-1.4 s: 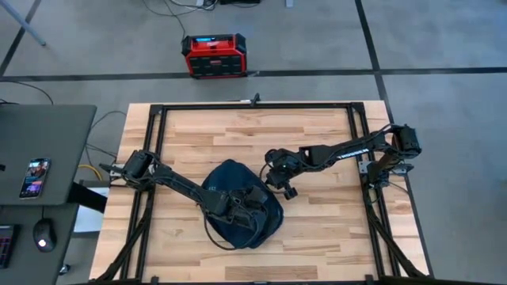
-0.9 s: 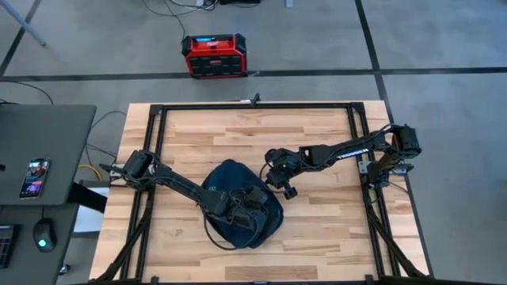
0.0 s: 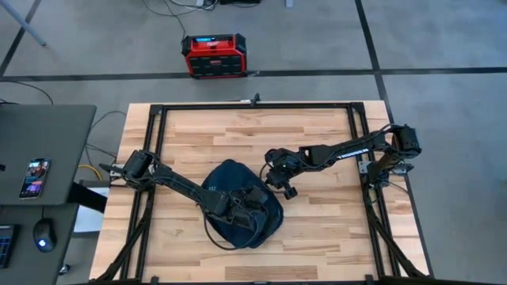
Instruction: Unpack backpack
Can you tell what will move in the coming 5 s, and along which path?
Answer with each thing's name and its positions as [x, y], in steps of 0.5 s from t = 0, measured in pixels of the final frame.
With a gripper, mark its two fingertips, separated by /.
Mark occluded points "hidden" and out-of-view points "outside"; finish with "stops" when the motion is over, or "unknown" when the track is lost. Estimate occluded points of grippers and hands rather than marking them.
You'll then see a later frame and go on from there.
left gripper: [265, 209]/[263, 213] [265, 210]/[263, 213] [265, 210]/[263, 213] [265, 211]/[263, 214] [265, 211]/[263, 214] [265, 211]/[263, 214] [265, 211]/[263, 214] [267, 211]/[265, 215] [267, 214]/[265, 218] [264, 219]/[263, 224] [261, 224]/[261, 230]

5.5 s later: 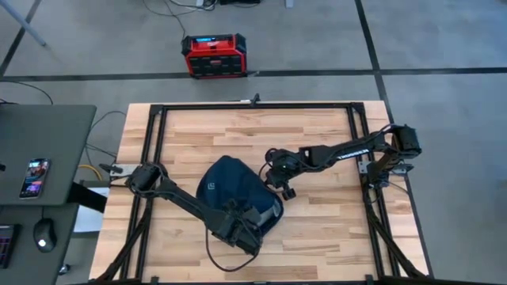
navy blue backpack: [239, 201] [241, 203] [238, 209] [241, 205] [241, 197] [235, 185] [229, 182] [230, 188] [231, 191] [229, 189] [228, 185]
translucent pouch with teal trim: [242, 200] [242, 203] [240, 207] [242, 206] [243, 204] [240, 201] [237, 196] [237, 196] [236, 197] [232, 194] [231, 189]
left gripper: [258, 214]/[261, 217] [250, 230]/[253, 233] [239, 237]/[242, 240] [237, 227]/[241, 229] [228, 192]/[231, 195] [208, 142]/[210, 146] [197, 138]/[197, 143] [195, 153]/[190, 159] [207, 169]/[199, 179] [217, 188]/[207, 199] [215, 195]/[206, 206]
right gripper: [265, 182]/[267, 185] [261, 180]/[264, 183] [253, 165]/[257, 172] [254, 158]/[260, 165] [260, 159]/[267, 167] [265, 184]/[271, 194] [259, 208]/[267, 219] [258, 209]/[266, 219] [257, 208]/[263, 214] [250, 200]/[254, 203] [248, 191]/[251, 194]

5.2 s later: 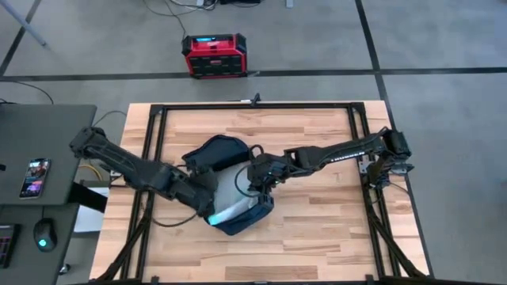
navy blue backpack: [228, 184] [227, 172] [227, 169] [229, 165] [237, 161] [246, 157] [257, 162] [254, 169] [244, 174] [240, 176] [241, 177]
translucent pouch with teal trim: [231, 187] [229, 169] [230, 166] [231, 163] [233, 160] [234, 156] [219, 169] [253, 135] [307, 171] [301, 191] [304, 200]
left gripper: [213, 195]/[204, 206] [217, 195]/[214, 209] [221, 194]/[226, 206] [225, 193]/[235, 203] [226, 193]/[233, 200] [227, 192]/[231, 196] [227, 195]/[231, 198] [217, 198]/[221, 201] [216, 202]/[220, 205] [218, 205]/[221, 209] [221, 204]/[222, 207]
right gripper: [249, 188]/[252, 191] [243, 174]/[246, 177] [238, 168]/[241, 171] [233, 163]/[236, 166] [232, 160]/[234, 163] [230, 158]/[232, 160] [228, 149]/[231, 152] [261, 118]/[264, 121] [306, 161]/[309, 164] [310, 201]/[314, 205] [303, 202]/[312, 210]

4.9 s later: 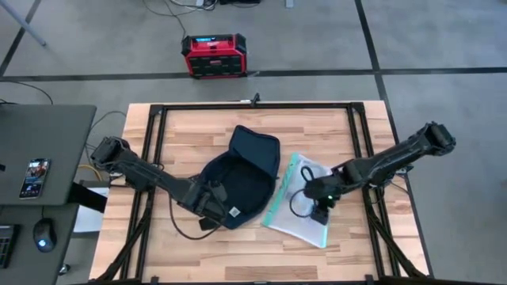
navy blue backpack: [242, 178] [237, 174] [220, 165] [208, 161] stops
translucent pouch with teal trim: [304, 200] [304, 200] [304, 200] [304, 200] [298, 204] [288, 210] [288, 210] [283, 209] [272, 206] [266, 203] [265, 200]
multicolored pill organizer: hidden [323, 201] [323, 201] [323, 201] [311, 211] [290, 227] [290, 227] [287, 225] [279, 222] [269, 217] [267, 212]
left gripper: [222, 207]/[223, 210] [217, 195]/[219, 198] [225, 188]/[229, 197] [254, 195]/[259, 206] [268, 195]/[270, 203] [265, 184]/[265, 189] [267, 204]/[267, 214] [271, 217]/[271, 227] [272, 219]/[272, 229] [277, 221]/[278, 231] [278, 218]/[279, 227]
right gripper: [310, 203]/[318, 212] [275, 195]/[284, 203] [274, 178]/[283, 183] [299, 177]/[308, 181] [305, 191]/[310, 196] [299, 203]/[295, 212] [324, 209]/[326, 219] [324, 222]/[326, 234] [312, 218]/[313, 228] [297, 220]/[298, 225] [291, 217]/[292, 220]

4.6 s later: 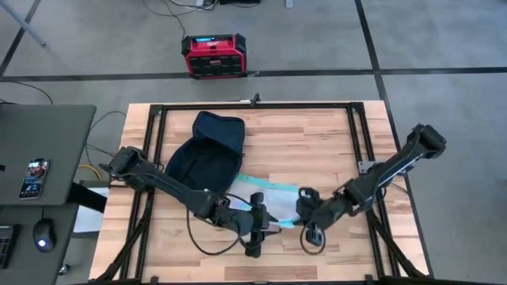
translucent pouch with teal trim: [265, 203] [265, 199] [265, 196] [265, 192] [270, 192] [276, 190] [285, 196] [292, 207] [292, 207] [291, 206] [289, 204]
multicolored pill organizer: [267, 216] [266, 211] [266, 207] [265, 202] [269, 201] [275, 199] [284, 205] [285, 224] [283, 227] [284, 226] [288, 224]
left gripper: [279, 221]/[280, 232] [278, 217]/[279, 226] [277, 214]/[278, 220] [276, 211]/[277, 214] [266, 208]/[268, 211] [253, 203]/[255, 206] [245, 213]/[247, 216] [265, 211]/[261, 221] [269, 203]/[262, 212] [265, 209]/[261, 213] [265, 216]/[262, 219]
right gripper: [294, 221]/[295, 224] [291, 216]/[292, 219] [288, 211]/[289, 213] [284, 206]/[286, 208] [293, 210]/[294, 212] [303, 211]/[304, 214] [317, 215]/[318, 218] [326, 217]/[331, 230] [310, 241]/[306, 253] [300, 229]/[295, 240] [289, 208]/[286, 219]

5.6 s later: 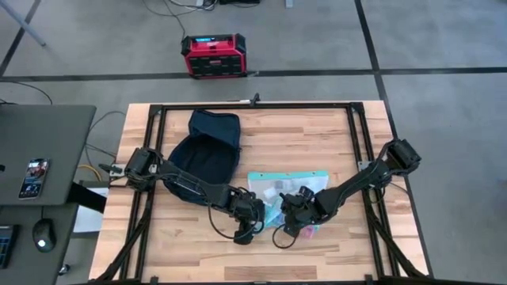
translucent pouch with teal trim: [288, 202] [288, 201] [290, 200] [292, 199] [292, 199] [292, 199] [292, 199] [292, 199] [292, 199] [292, 197] [298, 184]
multicolored pill organizer: [290, 222] [291, 223] [294, 234] [298, 245] [280, 209] [288, 155] [291, 152] [291, 152] [291, 152] [290, 150] [291, 146]
left gripper: [261, 218]/[258, 221] [262, 218]/[259, 221] [256, 213]/[251, 220] [250, 208]/[243, 220] [214, 186]/[211, 201] [214, 188]/[211, 203] [219, 186]/[219, 200] [245, 186]/[243, 197] [257, 181]/[256, 193] stops
right gripper: [280, 193]/[280, 207] [276, 191]/[279, 208] [278, 201]/[283, 222] [280, 212]/[288, 236] [273, 201]/[277, 212] [282, 150]/[279, 162] [289, 142]/[283, 154] [302, 218]/[290, 237] [300, 224]/[293, 232] [288, 201]/[281, 210] [290, 179]/[281, 188]

